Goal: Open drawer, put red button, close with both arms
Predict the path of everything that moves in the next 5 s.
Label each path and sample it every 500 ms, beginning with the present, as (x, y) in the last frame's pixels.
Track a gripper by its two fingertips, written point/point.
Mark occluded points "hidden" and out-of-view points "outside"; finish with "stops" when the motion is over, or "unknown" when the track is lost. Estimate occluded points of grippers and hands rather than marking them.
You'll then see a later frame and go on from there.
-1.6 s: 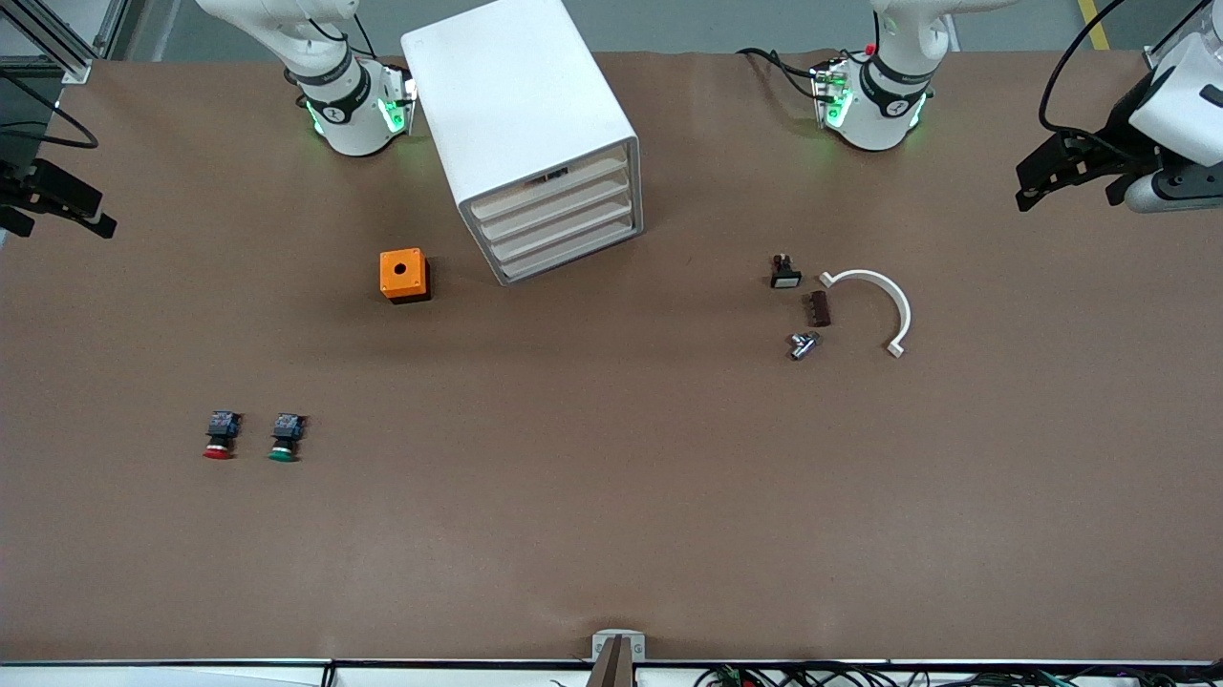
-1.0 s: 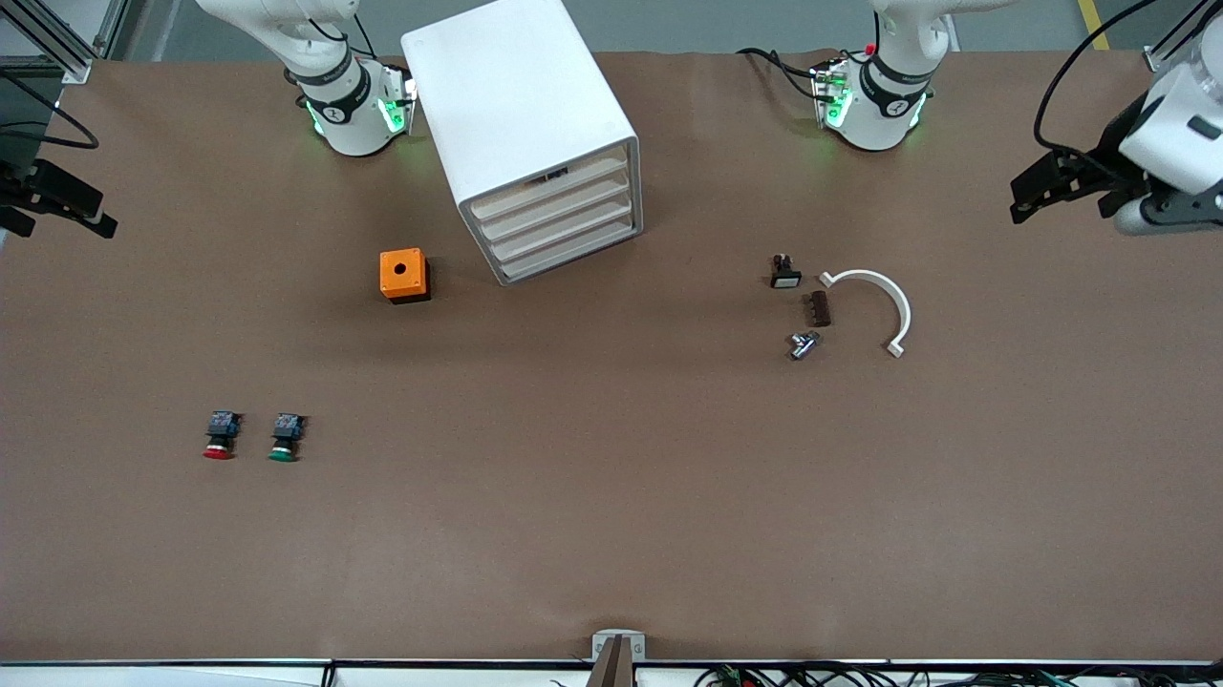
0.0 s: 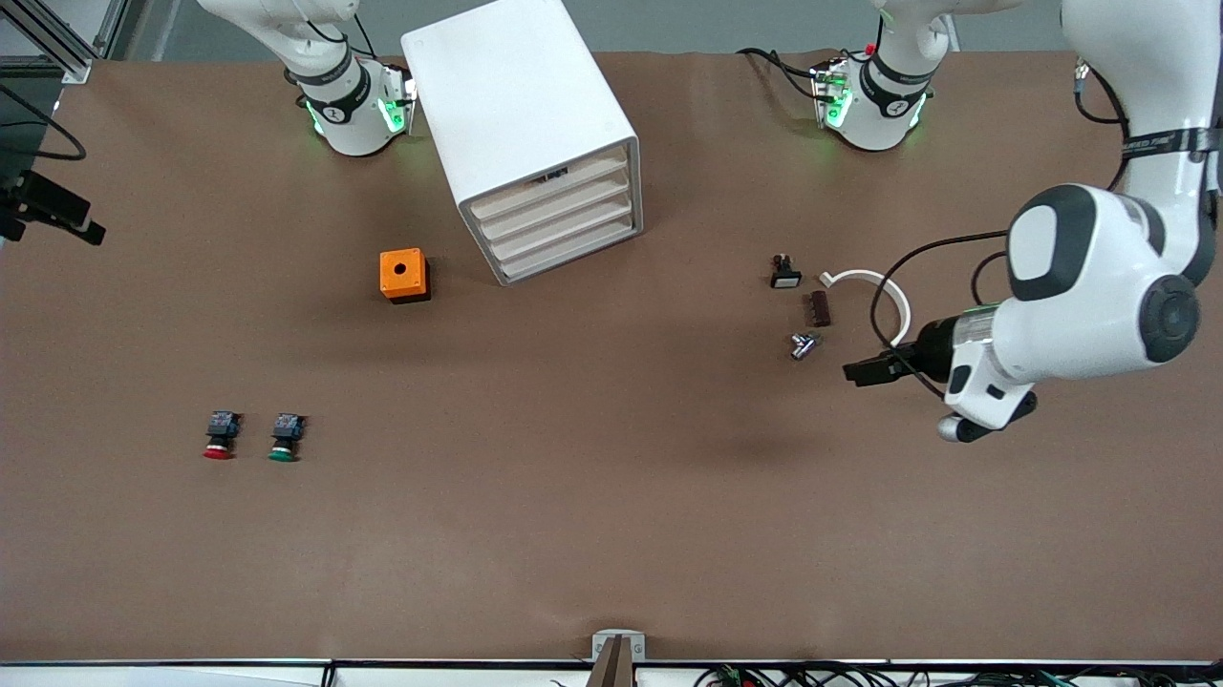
red push button: (222, 433) (222, 433) (222, 433) (222, 433) (222, 433) (221, 433) (225, 421) (239, 399) (367, 353) (507, 298) (559, 267)
white cabinet drawer: (537, 158) (537, 158) (537, 158) (537, 158) (537, 158) (537, 158) (546, 178) (563, 215) (574, 246) stops
robot's left gripper: (847, 371)/(894, 351) (743, 357)/(776, 311) (672, 318)/(680, 264) (621, 286)/(610, 242) (591, 245)/(577, 205) (573, 215)/(566, 195) (567, 204)/(565, 198) (594, 257)/(593, 251) (627, 311)/(625, 296) (655, 358)/(649, 307) (743, 392)/(747, 326)
robot's right gripper: (26, 236)/(100, 240) (62, 346)/(130, 352) (123, 414)/(181, 420) (180, 427)/(230, 433) (194, 425)/(243, 431) (205, 426)/(235, 430) (204, 426)/(225, 428) (213, 389)/(235, 396) (367, 334)/(387, 349) (509, 281)/(526, 299) (567, 250)/(579, 269)

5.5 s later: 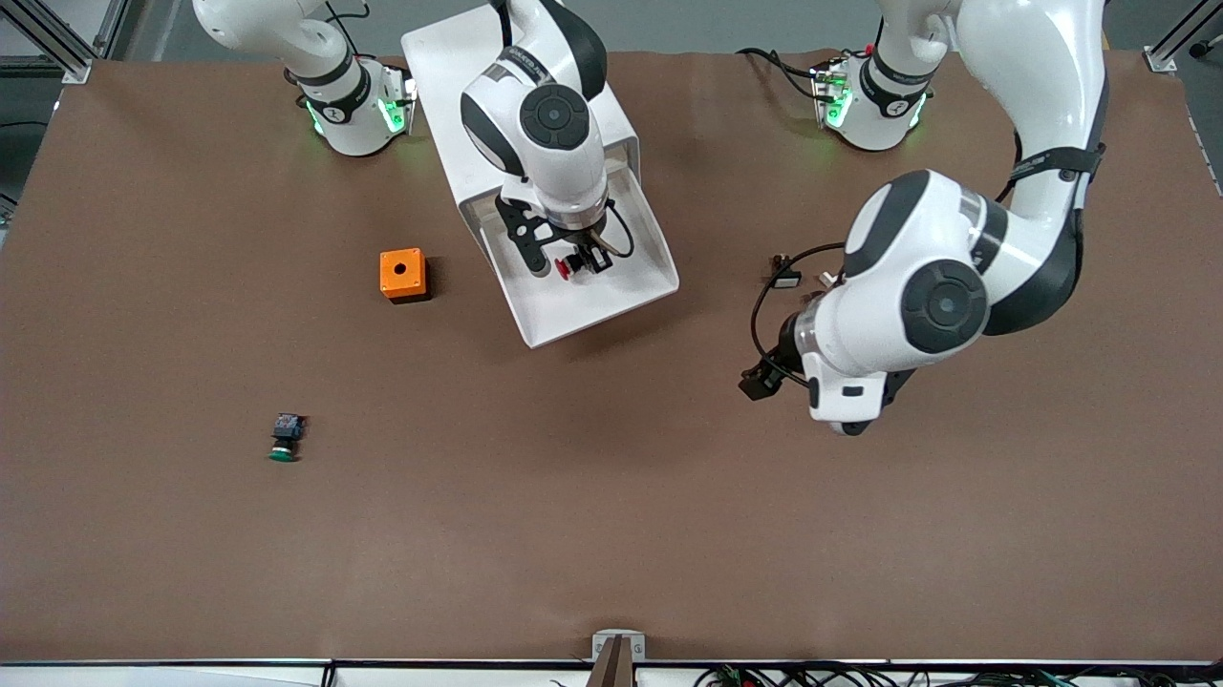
white cabinet drawer: (577, 254) (577, 254) (575, 251) (572, 246) (564, 228) (545, 187) (537, 158) stops
robot's left gripper: (749, 376)/(791, 330) (700, 389)/(753, 364) (646, 377)/(699, 361) (611, 349)/(663, 337) (576, 307)/(625, 294) (546, 261)/(593, 245) (534, 237)/(580, 218) (578, 303)/(622, 276) (734, 331)/(783, 290) (919, 291)/(986, 256) (1037, 228)/(1115, 208)
robot's right gripper: (582, 245)/(593, 264) (592, 257)/(603, 277) (591, 252)/(610, 289) (540, 250)/(589, 280) (393, 299)/(458, 308) (195, 334)/(263, 330) (121, 319)/(190, 317) (109, 315)/(178, 315) (45, 310)/(120, 313) (27, 272)/(105, 276) (20, 203)/(99, 206)

